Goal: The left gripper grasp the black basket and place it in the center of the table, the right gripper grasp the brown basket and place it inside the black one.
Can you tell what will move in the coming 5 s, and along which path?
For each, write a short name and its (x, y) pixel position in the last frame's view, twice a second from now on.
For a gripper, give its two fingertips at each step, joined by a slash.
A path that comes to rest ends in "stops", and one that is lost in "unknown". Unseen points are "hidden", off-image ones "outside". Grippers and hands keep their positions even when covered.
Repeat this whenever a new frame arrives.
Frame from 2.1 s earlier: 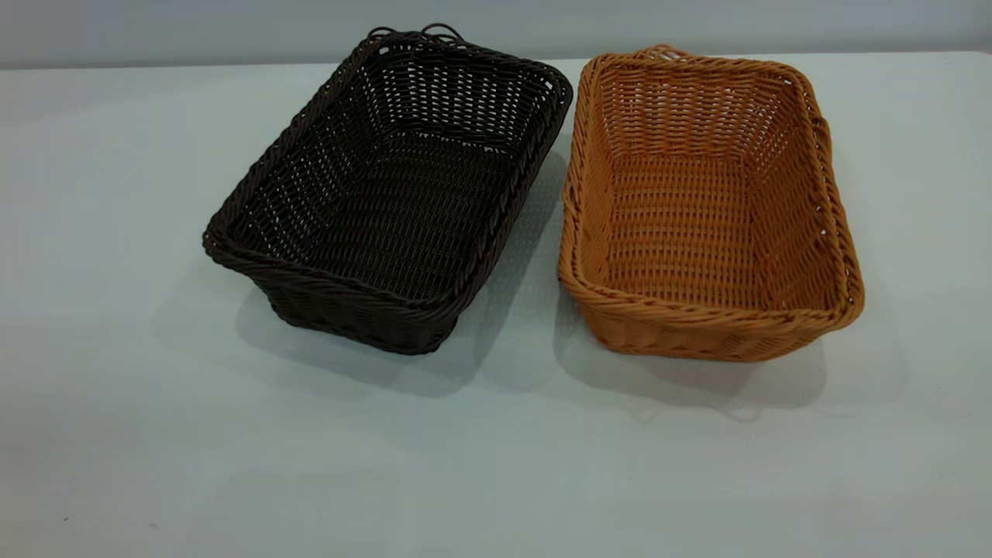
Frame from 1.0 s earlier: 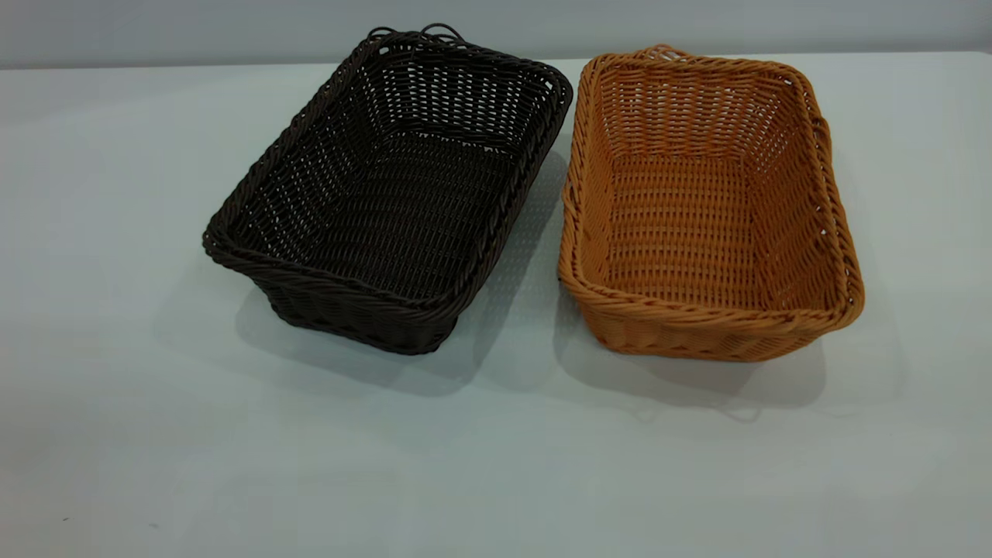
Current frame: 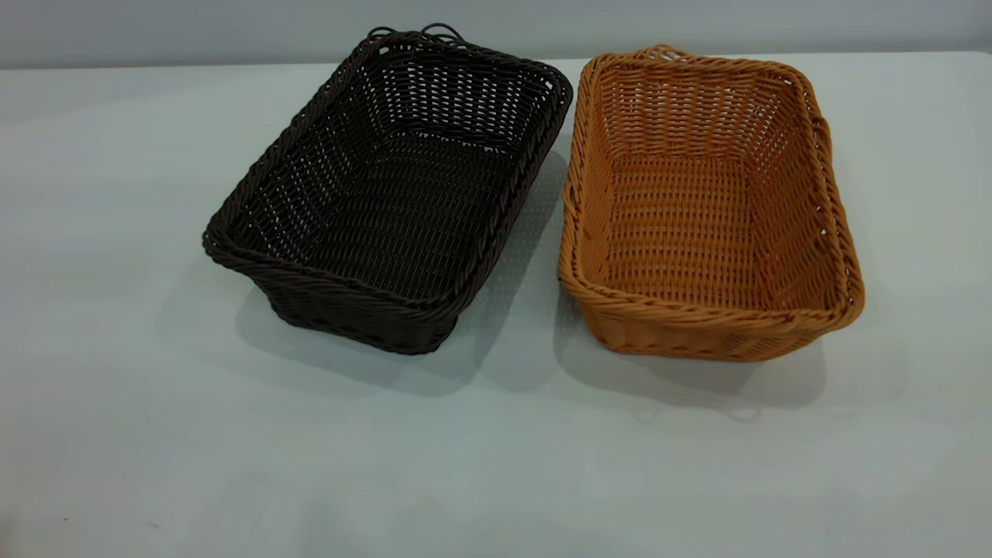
black wicker basket: (389, 194) (389, 194) (389, 194) (389, 194) (391, 200) (306, 134) (277, 118) (251, 111) (335, 168) (418, 226) (462, 260)
brown wicker basket: (708, 206) (708, 206) (708, 206) (708, 206) (718, 208) (735, 212) (735, 212) (720, 168) (774, 104) (828, 40) (829, 13)
robot's left gripper: outside outside outside (300, 39)/(356, 54) (381, 111)/(410, 119) outside outside outside outside (551, 63)/(560, 89) (588, 122)/(599, 149)
robot's right gripper: outside outside outside outside outside (732, 249)/(781, 340) (659, 272)/(691, 350) (726, 270)/(743, 304) (892, 147)/(895, 155) (957, 27)/(959, 35) (956, 15)/(958, 23)

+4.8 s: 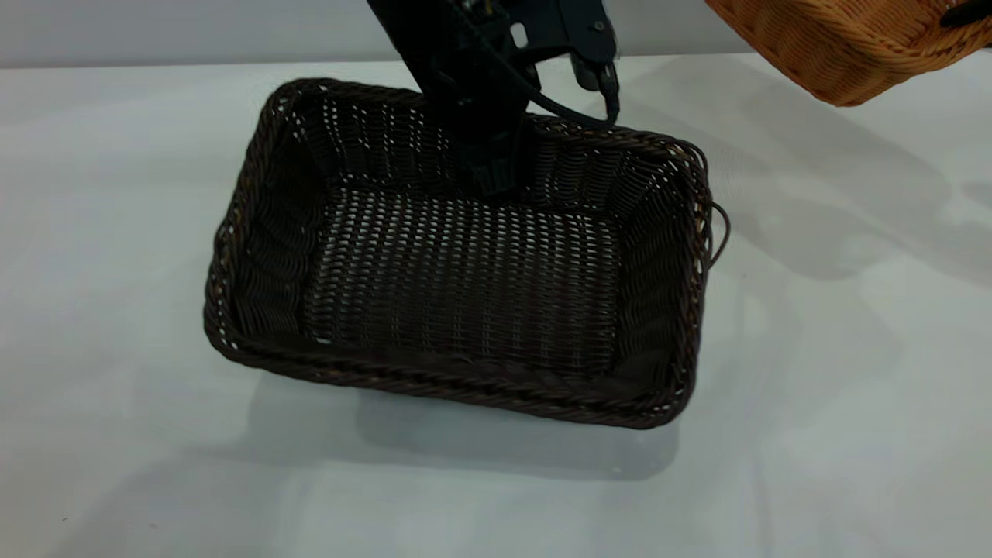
black wicker basket: (462, 256) (462, 265) (462, 275) (462, 277) stops
brown wicker basket: (856, 6) (800, 21) (745, 35) (516, 114) (444, 178) (456, 222) (460, 234) stops
robot's left gripper: (592, 113)/(600, 139) (583, 111)/(603, 159) outside outside outside outside outside outside outside outside outside
robot's right gripper: (957, 16)/(959, 24) (950, 13)/(952, 22) (944, 29)/(948, 37) (720, 128)/(728, 134) (649, 202)/(657, 207) (627, 192)/(675, 219) (700, 32)/(772, 70) outside outside outside outside

